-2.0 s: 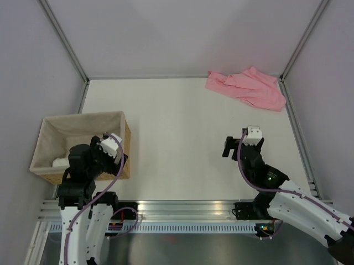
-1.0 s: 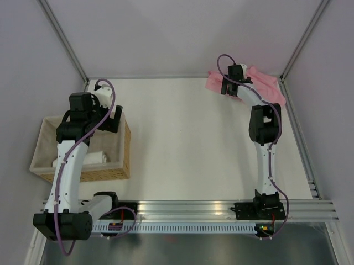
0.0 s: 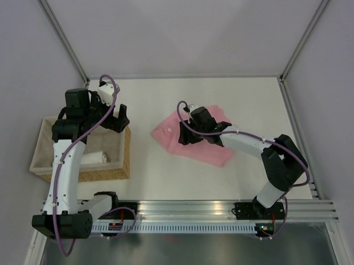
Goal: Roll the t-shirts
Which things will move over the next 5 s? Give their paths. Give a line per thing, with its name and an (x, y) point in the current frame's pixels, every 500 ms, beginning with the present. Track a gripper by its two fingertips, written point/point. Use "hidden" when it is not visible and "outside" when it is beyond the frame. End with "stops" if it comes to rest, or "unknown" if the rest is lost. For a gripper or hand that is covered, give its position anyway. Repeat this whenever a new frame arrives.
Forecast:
pink t-shirt: (196, 136) (178, 155) (178, 156) (182, 145) (191, 112) (210, 122) (213, 125) (213, 120) (202, 110) (201, 111) (207, 122)
robot's left gripper: (111, 112)/(129, 121) (126, 119)/(139, 131) (127, 124)/(140, 136) (129, 125)/(141, 137) (131, 108)/(144, 123) (185, 131)/(189, 148) (196, 149)/(196, 149) (169, 109)/(169, 109) (153, 100)/(153, 100) (157, 88)/(158, 91) (157, 113)/(162, 124)
robot's right gripper: (180, 140)/(188, 138) (192, 125)/(203, 122) (185, 131)/(189, 128) (180, 108)/(180, 108) (188, 44)/(188, 44) (244, 79)/(244, 79) (244, 102)/(244, 102) (275, 87)/(275, 87) (266, 80)/(266, 80) (262, 83)/(262, 83) (248, 111)/(248, 111)

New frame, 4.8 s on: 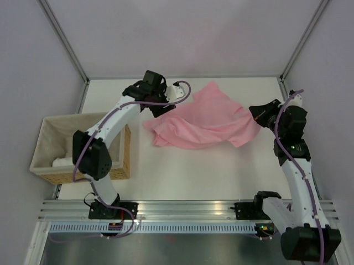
pink t-shirt: (204, 120) (210, 124) (211, 125) (194, 83) (203, 99) (207, 113) (209, 121) (209, 124) (204, 128) (203, 128) (208, 127)
robot's left gripper: (158, 100)/(163, 112) (161, 128)/(164, 140) (160, 135)/(160, 135) (137, 44)/(137, 44) (144, 114)/(145, 115) (145, 128)/(149, 134) (147, 138)/(154, 145) (152, 146)/(152, 146) (146, 157)/(146, 157) (144, 149)/(147, 157) (145, 159)/(145, 159)
robot's right gripper: (251, 107)/(251, 107) (249, 109)/(249, 109) (249, 111)/(249, 111) (270, 47)/(270, 47) (259, 109)/(259, 109) (253, 134)/(253, 134) (254, 137)/(254, 137) (248, 145)/(258, 153) (254, 153)/(254, 153) stops

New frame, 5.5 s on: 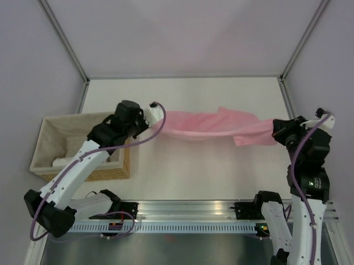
pink t-shirt: (216, 126) (220, 128) (215, 119) (215, 102) (210, 120) (208, 126) (209, 127) stops
robot's left gripper: (140, 123)/(140, 123) (112, 82)/(112, 82) (131, 73)/(131, 73) (134, 90)/(134, 90) (144, 123)/(144, 123) (160, 104)/(164, 108) (160, 109)/(162, 110) (161, 124)/(164, 126) (163, 126)/(163, 126) (160, 124)/(163, 126) (164, 127)/(164, 127)
robot's right gripper: (275, 120)/(275, 120) (315, 91)/(315, 91) (278, 68)/(278, 68) (278, 93)/(278, 93) (269, 117)/(269, 117) (260, 123)/(260, 123) (258, 124)/(258, 124) (259, 123)/(259, 123) (260, 123)/(260, 123) stops

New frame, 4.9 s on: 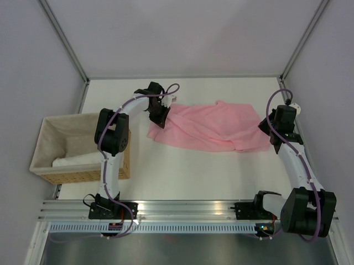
pink t-shirt: (211, 126) (211, 126) (213, 124) (210, 117) (204, 110) (210, 71) (208, 97) (214, 112) (215, 113) (214, 113) (207, 118)
robot's left gripper: (163, 127)/(164, 127) (165, 126)/(165, 126) (164, 123)/(164, 123) (134, 82)/(134, 82) (128, 65)/(128, 65) (125, 42)/(125, 42) (136, 103)/(137, 104) (142, 135)/(146, 141) (154, 119)/(158, 127) (153, 130)/(153, 130) (147, 142)/(148, 144)
robot's right gripper: (262, 123)/(262, 123) (262, 123)/(262, 123) (263, 123)/(263, 123) (292, 89)/(292, 89) (285, 68)/(285, 68) (290, 22)/(290, 22) (264, 107)/(264, 107) (250, 139)/(250, 139) (252, 137)/(252, 137) stops

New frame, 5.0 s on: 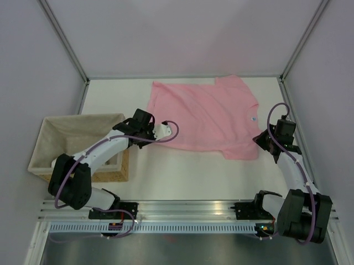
pink t-shirt: (207, 118) (207, 120) (207, 120) (207, 120) (207, 120) (207, 120) (207, 120) (204, 120) (201, 121) (200, 125) (200, 125)
robot's left gripper: (147, 141)/(147, 141) (146, 143)/(148, 146) (146, 146)/(150, 149) (147, 144)/(151, 147) (148, 142)/(151, 144) (147, 139)/(151, 141) (149, 142)/(149, 142) (148, 140)/(148, 140) (142, 143)/(142, 143) (144, 154)/(145, 156) (145, 154)/(146, 155)

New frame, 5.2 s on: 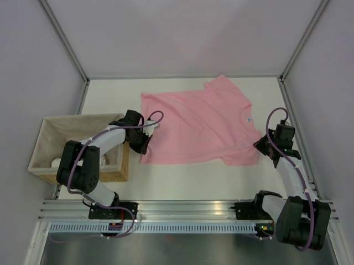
pink t-shirt: (200, 125) (200, 125) (200, 125) (200, 125) (200, 125) (201, 126) (200, 126) (200, 126) (200, 127) (199, 129) (197, 132)
robot's left gripper: (145, 153)/(146, 153) (145, 152)/(146, 153) (144, 153)/(146, 155) (145, 154)/(145, 154) (144, 153)/(146, 155) (147, 156)/(147, 156) (145, 150)/(145, 150) (146, 157)/(147, 158) (147, 159)/(149, 161) (144, 160)/(144, 160) (140, 157)/(140, 157)

